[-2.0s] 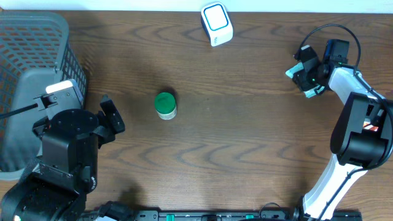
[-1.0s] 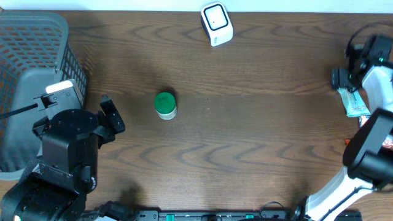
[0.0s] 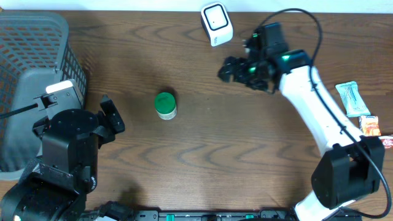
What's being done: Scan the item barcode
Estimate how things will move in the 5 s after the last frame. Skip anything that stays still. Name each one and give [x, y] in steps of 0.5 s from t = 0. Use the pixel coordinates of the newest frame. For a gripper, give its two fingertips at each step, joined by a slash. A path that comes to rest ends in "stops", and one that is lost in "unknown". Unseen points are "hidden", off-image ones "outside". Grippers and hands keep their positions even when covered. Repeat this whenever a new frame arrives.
white jar with green lid: [165, 106] [165, 106] [165, 106] [165, 106] [165, 106] [165, 106] [165, 106] [166, 106] [172, 106] [177, 106] [189, 109]
robot's left gripper: [62, 110]/[106, 98] [62, 110]/[106, 98] [62, 114]/[106, 102] [63, 110]/[107, 97] [73, 105]/[116, 93] [118, 91]/[151, 78] [143, 103]/[162, 79] [156, 112]/[171, 88] [163, 116]/[174, 98] [164, 116]/[175, 101] [185, 116]/[203, 111]
robot's right gripper: [217, 74]/[243, 81] [210, 82]/[238, 83] [221, 90]/[250, 90] [231, 95]/[260, 96] [254, 89]/[281, 97] [255, 89]/[283, 97] [255, 91]/[283, 98] stops

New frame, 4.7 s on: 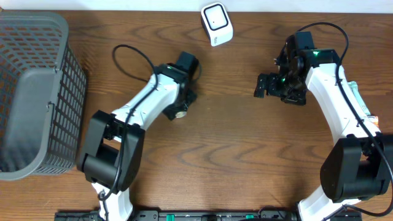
white jar with green lid: [179, 106] [196, 111] [205, 114] [205, 114] [205, 114] [205, 114] [205, 114] [204, 114] [213, 111] [228, 106] [243, 100]
robot's left gripper: [172, 114]/[187, 102] [192, 116]/[211, 118] [188, 113]/[215, 119] [158, 88]/[192, 91] [99, 87]/[139, 79] [98, 91]/[137, 81] [98, 93]/[137, 82] [97, 100]/[136, 90] [96, 104]/[136, 94] stops
robot's right gripper: [256, 94]/[284, 100] [256, 94]/[284, 100] [256, 96]/[284, 102] [241, 96]/[265, 107] [201, 104]/[224, 124] [198, 104]/[216, 126] [197, 105]/[215, 125] [196, 108]/[211, 121] [198, 112]/[213, 122] [219, 111]/[235, 119] [232, 93]/[251, 100]

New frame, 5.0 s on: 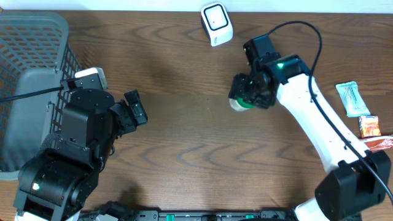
white jar with green lid: [243, 100] [244, 68] [246, 37] [235, 28] [225, 22] hidden hidden [319, 77] [313, 101] [321, 116] [334, 120]
robot's right gripper: [232, 93]/[251, 100] [238, 66]/[258, 69] [237, 41]/[257, 44] [223, 12]/[242, 12] [218, 13]/[235, 13] [221, 17]/[238, 17] [260, 29]/[280, 34] [312, 68]/[328, 81] [307, 97]/[320, 111] [312, 108]/[323, 123] [332, 113]/[342, 130]

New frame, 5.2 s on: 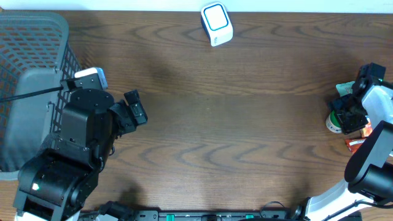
robot's right gripper: [334, 113]/[343, 130] [334, 113]/[345, 132] [334, 113]/[349, 139] [359, 96]/[373, 128] [363, 94]/[386, 124] [344, 111]/[370, 136] [346, 105]/[377, 128] [333, 106]/[379, 108] [305, 117]/[343, 116] [290, 122]/[323, 125] [289, 123]/[321, 126]

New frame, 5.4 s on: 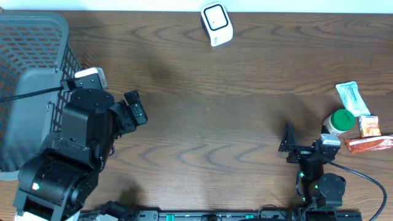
robot's left gripper: [96, 104]/[136, 94] [96, 104]/[136, 94] [96, 102]/[135, 91] [109, 63]/[148, 57] [91, 106]/[126, 99] [83, 127]/[116, 117] [89, 133]/[120, 123] [87, 133]/[118, 123] stops

